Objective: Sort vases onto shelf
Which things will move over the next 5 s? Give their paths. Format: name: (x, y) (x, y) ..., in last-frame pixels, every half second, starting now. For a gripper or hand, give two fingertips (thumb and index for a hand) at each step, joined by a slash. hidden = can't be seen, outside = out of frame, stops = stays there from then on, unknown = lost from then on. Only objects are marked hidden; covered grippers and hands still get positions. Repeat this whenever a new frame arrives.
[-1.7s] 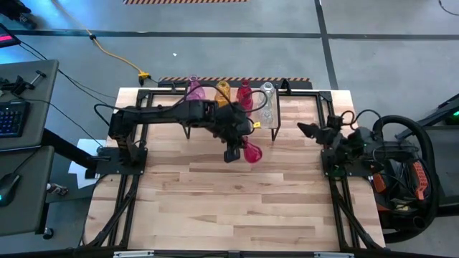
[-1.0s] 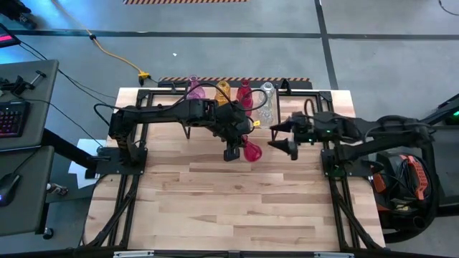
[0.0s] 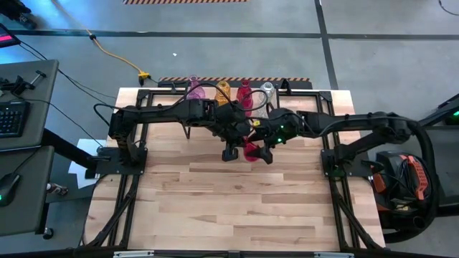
red glass vase: (250, 150) (250, 149) (250, 149) (250, 148) (249, 147) (249, 146) (249, 146) (250, 148) (249, 147) (247, 138) (247, 132)
robot's left gripper: (245, 144)/(245, 145) (245, 144)/(245, 144) (245, 141)/(245, 142) (248, 138)/(248, 139) (249, 135)/(249, 136) (248, 134)/(248, 135) (248, 131)/(249, 135) (247, 125)/(249, 132) (239, 116)/(240, 123) (221, 112)/(222, 119) (208, 105)/(208, 113)
robot's right gripper: (245, 154)/(246, 142) (244, 151)/(245, 142) (244, 148)/(244, 143) (244, 149)/(245, 143) (242, 145)/(243, 140) (242, 144)/(243, 140) (242, 144)/(243, 140) (244, 147)/(245, 144) (243, 146)/(244, 142) (242, 132)/(244, 129) (245, 128)/(248, 125)

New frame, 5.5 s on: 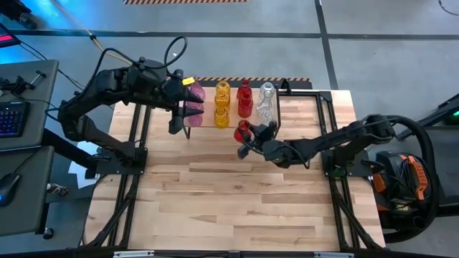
red glass vase: (242, 132) (243, 127) (243, 124) (244, 122) stops
robot's left gripper: (203, 102)/(203, 111) (203, 101)/(203, 110) (203, 99)/(203, 108) (203, 99)/(203, 108) (203, 99)/(203, 108) (203, 99)/(203, 108) (203, 99)/(203, 108) (202, 100)/(203, 108) (178, 102)/(179, 111) (180, 128)/(180, 134) (185, 138)/(184, 144)
robot's right gripper: (239, 127)/(243, 124) (240, 122)/(244, 119) (240, 119)/(244, 117) (241, 115)/(246, 113) stops

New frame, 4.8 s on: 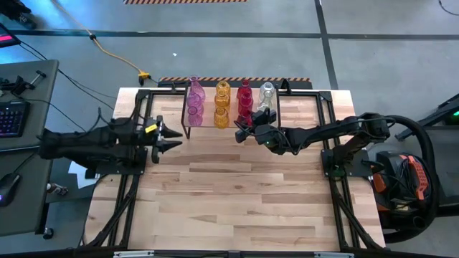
robot's left gripper: (183, 136)/(182, 142) (186, 143)/(186, 149) stops

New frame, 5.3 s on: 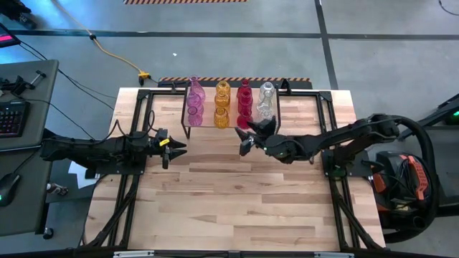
robot's right gripper: (236, 127)/(245, 121) (244, 128)/(246, 117) (269, 130)/(269, 117) (292, 134)/(290, 121) (297, 145)/(295, 132) (292, 151)/(291, 139) (288, 154)/(287, 143) stops

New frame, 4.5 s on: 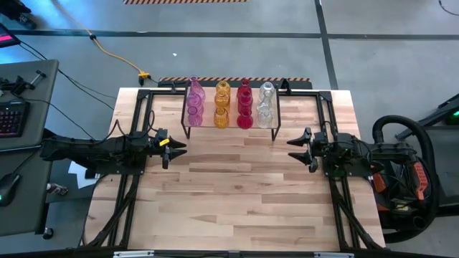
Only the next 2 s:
gloved human hand: outside (0, 221)/(2, 209) (0, 188)/(9, 178) stops

